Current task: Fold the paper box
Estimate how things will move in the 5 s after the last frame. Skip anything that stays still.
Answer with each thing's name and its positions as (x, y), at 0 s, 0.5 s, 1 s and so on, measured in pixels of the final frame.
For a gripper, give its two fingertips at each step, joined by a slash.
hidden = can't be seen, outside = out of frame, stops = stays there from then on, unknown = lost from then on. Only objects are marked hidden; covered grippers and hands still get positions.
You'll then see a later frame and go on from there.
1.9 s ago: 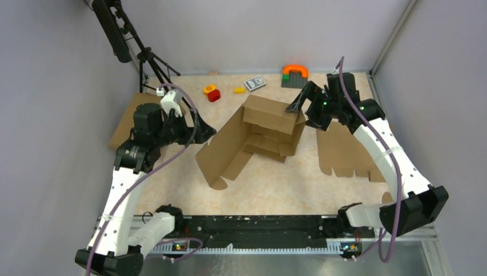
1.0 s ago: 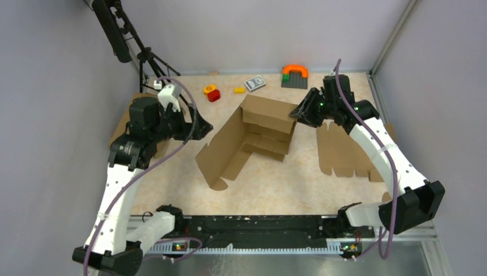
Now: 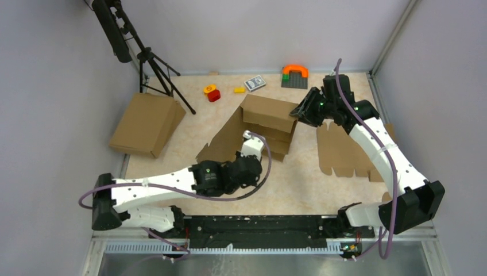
robot's left gripper: (257, 168)/(257, 168) (265, 181)/(265, 181) (265, 174)/(265, 174) (264, 162)/(264, 162) (267, 156)/(267, 156) (268, 153)/(268, 153) (271, 146)/(271, 146) (273, 146)/(273, 146) stops
robot's right gripper: (292, 114)/(298, 118) (292, 114)/(298, 118) (292, 114)/(298, 118) (292, 114)/(298, 118) (293, 113)/(299, 118) (293, 113)/(299, 117) (293, 113)/(299, 117) (294, 113)/(300, 117) (296, 111)/(306, 117) (291, 106)/(308, 113) (288, 100)/(306, 107)

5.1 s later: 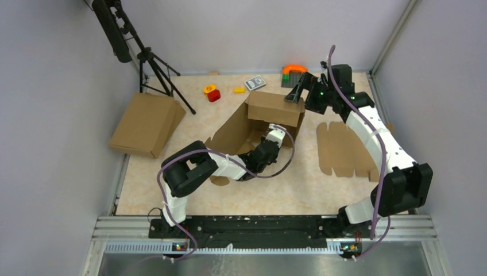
brown cardboard box with lid and flaps: (253, 133) (250, 133) (250, 132) (250, 130) (252, 126) (251, 124) (249, 124) stops
robot's left gripper: (275, 146)/(275, 146) (274, 143)/(274, 143) (274, 137)/(274, 137) (277, 136)/(277, 136) (278, 133)/(278, 133) (277, 134)/(277, 134) (274, 138)/(274, 138) (271, 142)/(271, 142) (265, 147)/(265, 147) (261, 137)/(261, 137) (264, 132)/(264, 132)
robot's right gripper: (287, 99)/(304, 106) (282, 100)/(296, 105) (284, 101)/(296, 105) (284, 99)/(296, 104) (285, 99)/(296, 103) (283, 98)/(299, 104) (283, 94)/(299, 99) (278, 96)/(290, 99) stops

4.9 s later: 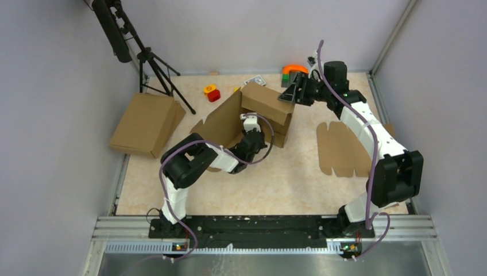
robot's left gripper: (264, 133)/(264, 133) (265, 134)/(265, 134) (265, 134)/(265, 134) (272, 133)/(272, 133) (270, 134)/(270, 134) (261, 147)/(263, 147) (216, 148)/(233, 151) (180, 152)/(203, 150) (196, 145)/(213, 143) (205, 138)/(205, 138) (205, 116)/(205, 116)
robot's right gripper: (279, 98)/(287, 100) (279, 98)/(287, 100) (279, 98)/(286, 100) (279, 98)/(286, 100) (279, 98)/(286, 100) (280, 98)/(287, 99) (279, 95)/(290, 98) (278, 95)/(291, 98) (278, 95)/(290, 98) (281, 91)/(293, 96) (288, 81)/(301, 85)

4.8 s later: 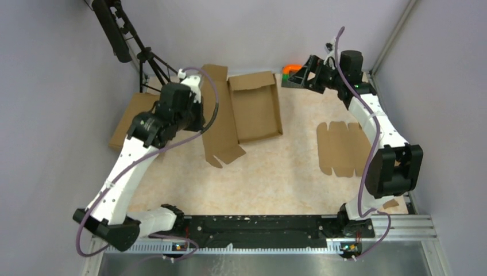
brown cardboard box with lid and flaps: (240, 114) (253, 122) (257, 143) (258, 145) (252, 144) (249, 142) (248, 141) (247, 141) (248, 140) (251, 135) (258, 139)
robot's left gripper: (204, 121)/(204, 121) (212, 120)/(214, 121) (211, 111)/(227, 117) (215, 149)/(232, 151) (233, 187)/(243, 186) (226, 172)/(239, 173) (228, 167)/(240, 168) (240, 183)/(251, 181) (237, 175)/(241, 173) (231, 160)/(237, 158) (218, 157)/(226, 156)
robot's right gripper: (288, 80)/(301, 85) (287, 99)/(301, 103) (291, 118)/(307, 123) (303, 140)/(317, 144) (286, 164)/(300, 166) (264, 190)/(277, 189) (257, 183)/(273, 180) (293, 143)/(310, 145) (292, 143)/(303, 143) (290, 157)/(299, 156) (271, 174)/(283, 171)

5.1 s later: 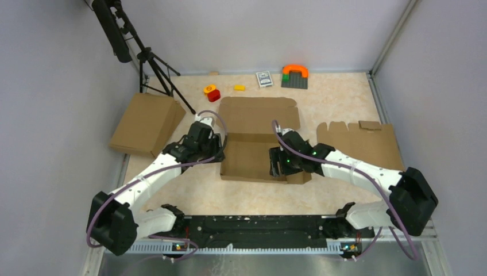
brown cardboard box with lid and flaps: (260, 140) (261, 140) (261, 140) (260, 139) (258, 136) (256, 137) (258, 137) (259, 137) (257, 137) (255, 135) (249, 130)
robot's left gripper: (214, 157)/(224, 157) (221, 153)/(233, 154) (221, 151)/(235, 153) (210, 153)/(228, 153) (214, 157)/(229, 157) (221, 159)/(232, 159) (221, 160)/(233, 160) (218, 160)/(232, 160) (222, 150)/(238, 152) (263, 157)/(276, 162) (280, 161)/(296, 172)
robot's right gripper: (272, 172)/(285, 169) (302, 156)/(316, 158) (301, 161)/(312, 163) (306, 162)/(306, 162) (300, 152)/(300, 152) (284, 151)/(287, 151) (277, 151)/(286, 152) (299, 143)/(313, 145) (307, 159)/(307, 159) (297, 151)/(297, 151) (289, 151)/(289, 151)

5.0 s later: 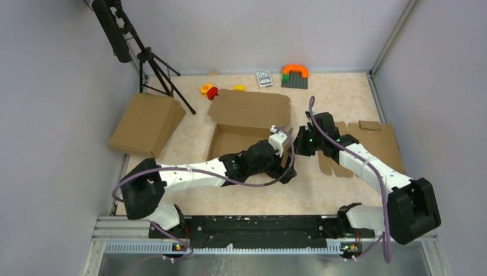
brown cardboard box with lid and flaps: (248, 130) (248, 130) (248, 129) (248, 125) (247, 124) (246, 124) (246, 124) (246, 125) (245, 137) (246, 148) (249, 149)
red and yellow toy: (209, 91) (209, 91) (209, 91) (209, 91) (209, 91) (209, 91) (209, 91) (208, 92) (198, 94) (189, 95) (189, 95)
robot's left gripper: (280, 162)/(296, 173) (290, 157)/(300, 162) (286, 159)/(286, 159) (277, 159)/(277, 159) (260, 156)/(260, 156) (256, 157)/(256, 157) (251, 156)/(251, 156) (247, 160)/(250, 159) (226, 155)/(240, 153) (204, 152)/(222, 151) (207, 162)/(224, 162)
robot's right gripper: (289, 151)/(289, 151) (286, 149)/(287, 150) (286, 148)/(288, 149) (286, 138)/(301, 141) (285, 148)/(300, 152) (271, 152)/(287, 157) (261, 145)/(277, 149) (260, 148)/(272, 150) (267, 149)/(269, 149) (279, 156)/(280, 156) (279, 159)/(287, 156)

